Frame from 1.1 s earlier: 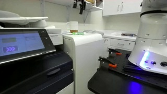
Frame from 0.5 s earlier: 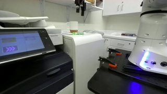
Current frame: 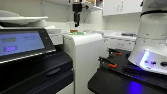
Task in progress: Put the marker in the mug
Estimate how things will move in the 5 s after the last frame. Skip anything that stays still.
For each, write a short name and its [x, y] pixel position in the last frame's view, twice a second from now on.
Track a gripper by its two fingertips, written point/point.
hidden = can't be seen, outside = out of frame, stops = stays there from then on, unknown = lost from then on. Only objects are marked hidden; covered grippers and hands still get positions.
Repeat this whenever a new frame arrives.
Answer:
green and white marker: [79, 33] [79, 33] [79, 33] [76, 27] [71, 19] [71, 16] [74, 15] [72, 15] [73, 15] [73, 18] [74, 21]
gripper: [78, 26]/[76, 27] [73, 31]/[73, 33] [73, 34]/[73, 34] [69, 26]/[69, 26] [66, 17]/[65, 17] [67, 12]/[66, 12] [71, 10]/[70, 10] [70, 10]/[69, 10] [71, 11]/[69, 11] [71, 14]/[70, 14] [73, 14]/[70, 14]

